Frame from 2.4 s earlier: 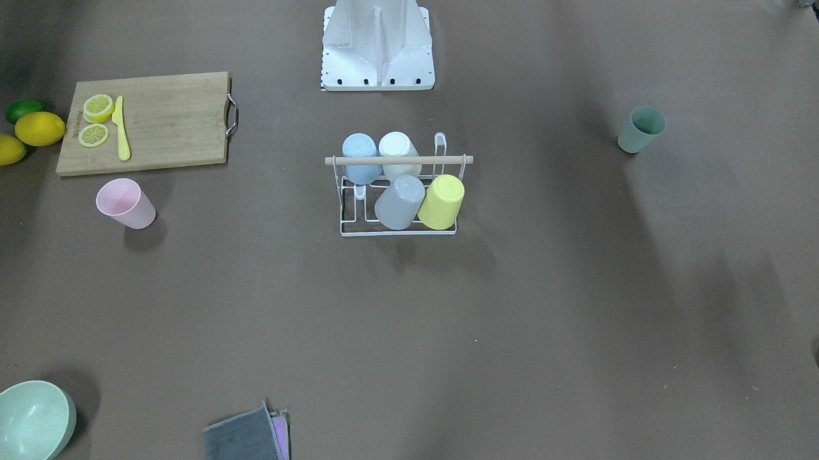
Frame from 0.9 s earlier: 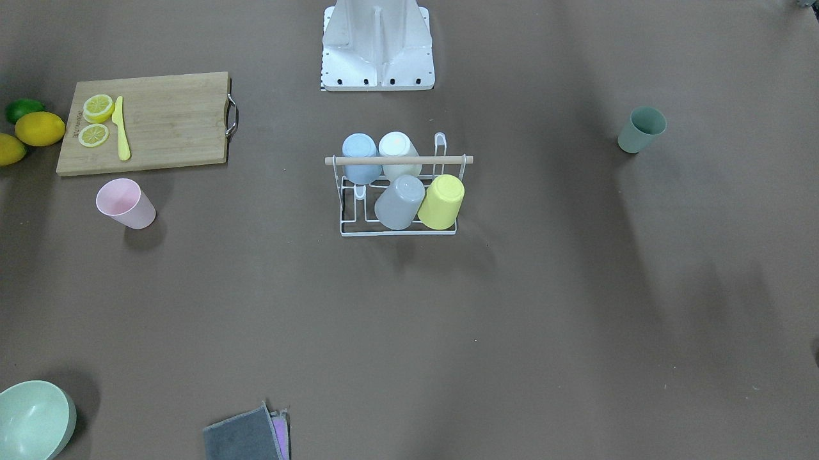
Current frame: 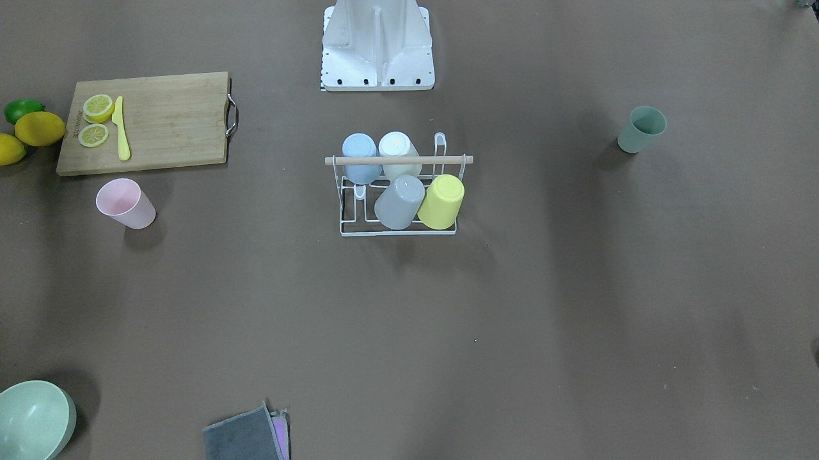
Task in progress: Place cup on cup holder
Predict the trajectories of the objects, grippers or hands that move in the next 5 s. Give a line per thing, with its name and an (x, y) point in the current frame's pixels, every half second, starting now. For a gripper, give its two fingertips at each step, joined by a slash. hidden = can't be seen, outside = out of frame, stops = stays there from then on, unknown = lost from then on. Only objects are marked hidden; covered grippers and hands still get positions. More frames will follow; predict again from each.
robot's left gripper: outside outside outside outside outside/(798, 285) (780, 273)/(724, 279) (736, 247)/(682, 254) (706, 214)/(654, 221) (694, 183)/(644, 185) (673, 169)/(626, 169) (669, 155)/(624, 154)
robot's right gripper: outside (38, 233)/outside (88, 247)/(40, 246) (129, 251)/(82, 253) (142, 247)/(96, 248) (153, 234)/(108, 236) (158, 226)/(115, 228) (160, 218)/(118, 220) (163, 213)/(122, 215) (163, 210)/(125, 212) (156, 211)/(124, 211)

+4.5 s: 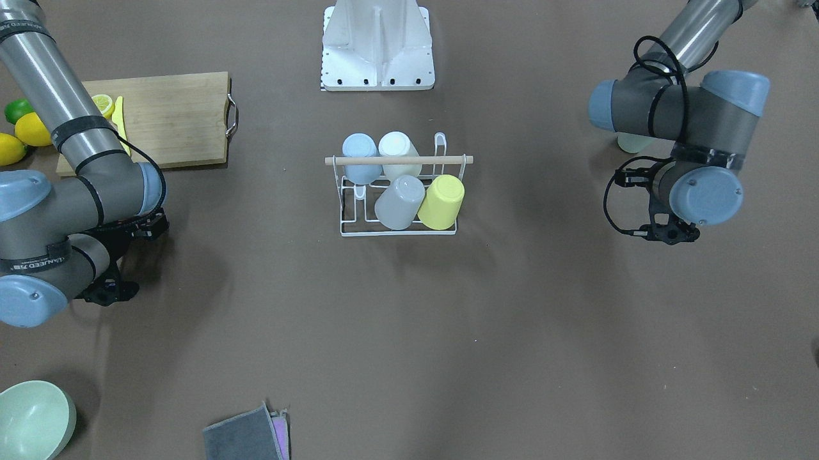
pink cup: hidden hidden (119, 208) (94, 219) (62, 233) (68, 239) (73, 241) (72, 230) (79, 218) (90, 204) (102, 191)
robot's left gripper: (672, 168)/(626, 168) (668, 154)/(624, 153) (663, 149)/(620, 147) (661, 148)/(617, 146) (660, 145)/(617, 143) (659, 139)/(615, 137) (663, 135)/(620, 133) (664, 134)/(622, 131) (658, 133)/(625, 131) stops
robot's right gripper: (162, 210)/(125, 212) (156, 211)/(124, 211) (155, 215)/(124, 216) (129, 232)/(97, 234) (100, 243)/(70, 249) (93, 249)/(67, 261) (101, 247)/(82, 265) (96, 230)/(88, 253) (86, 208)/(92, 241) (90, 188)/(108, 230) (99, 166)/(125, 213)

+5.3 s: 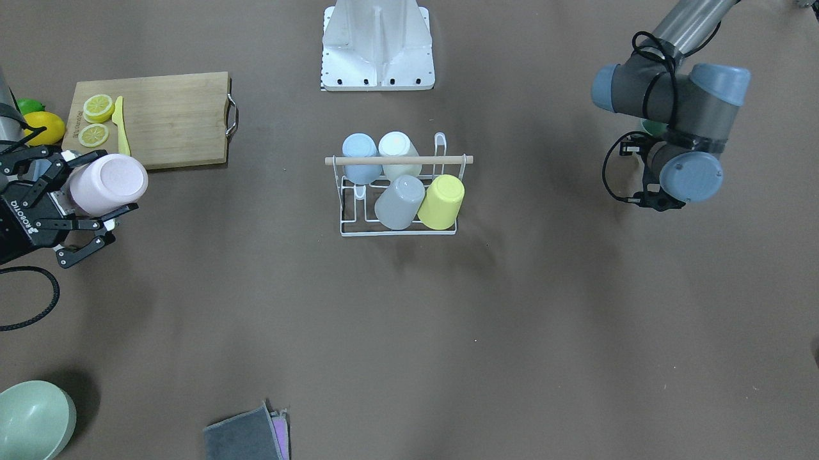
pink cup: (108, 184) (156, 175) (201, 169) (241, 168) (282, 159) (324, 149) (338, 150) (347, 152) (348, 155) (345, 161) (341, 171)
green cup: (658, 134) (693, 162) (723, 192) (735, 226) (731, 255) (727, 284) (708, 268) (681, 243) (623, 204) (559, 173) (492, 150)
robot's left gripper: (663, 138)/(632, 137) (690, 161)/(656, 162) (740, 194)/(701, 195) (748, 241)/(709, 243) (741, 281)/(704, 283) (743, 295)/(709, 293) (744, 287)/(714, 274) (706, 268)/(677, 239) (663, 229)/(633, 190) (576, 195)/(545, 157) (515, 169)/(486, 136)
robot's right gripper: (106, 154)/(134, 202) (143, 131)/(171, 178) (192, 134)/(216, 177) (242, 136)/(266, 176) (289, 124)/(315, 160) (319, 116)/(343, 148) (331, 122)/(353, 152) (340, 123)/(362, 153) (345, 121)/(365, 150) (331, 136)/(349, 166) (336, 141)/(354, 171)

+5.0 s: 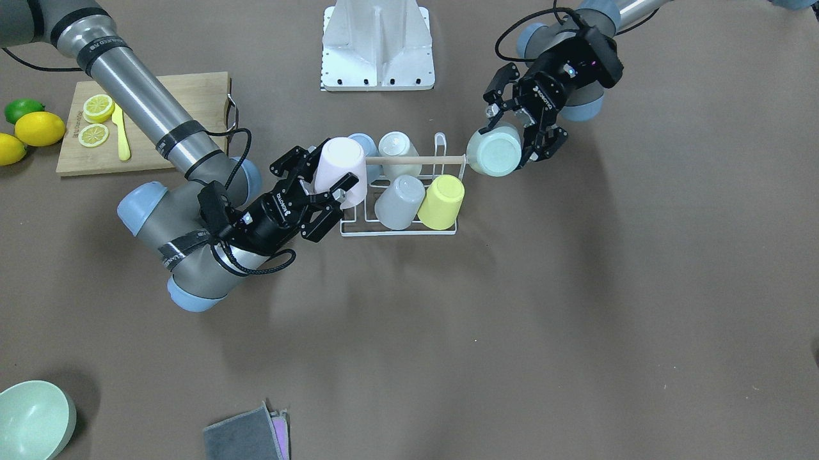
pink cup: (340, 171) (347, 169) (353, 168) (359, 205) stops
green cup: (494, 151) (468, 134) (442, 118) (445, 118) (445, 120) (446, 126) (448, 133) (450, 134) (447, 140) (443, 147) (439, 153)
robot's left gripper: (518, 170)/(489, 138) (471, 143)/(444, 112) (455, 132)/(429, 102) (460, 133)/(435, 103) (462, 137)/(437, 108) (462, 143)/(437, 116) (464, 148)/(439, 123) (468, 150)/(441, 125) (471, 152)/(434, 121) (479, 151)/(440, 120) (512, 159)/(462, 131)
robot's right gripper: (335, 141)/(352, 172) (347, 137)/(366, 167) (341, 135)/(368, 176) (323, 144)/(349, 188) (250, 171)/(278, 226) (189, 181)/(217, 240) (113, 160)/(143, 216) (94, 142)/(115, 193) (85, 131)/(98, 174) (78, 122)/(76, 155) (50, 131)/(31, 158)

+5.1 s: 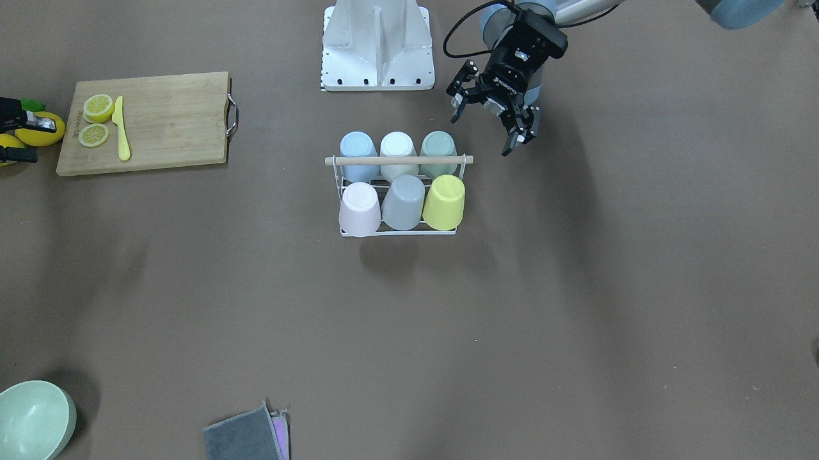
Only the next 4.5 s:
robot's left gripper: (527, 173)/(475, 149) (589, 233)/(535, 218) (636, 270)/(582, 254) (680, 281)/(628, 267) (702, 269)/(654, 259) (740, 255)/(691, 249) (793, 236)/(743, 230) outside/(791, 214) outside outside/(818, 208)
robot's right gripper: (41, 133)/(17, 159) outside outside outside outside outside outside outside outside outside

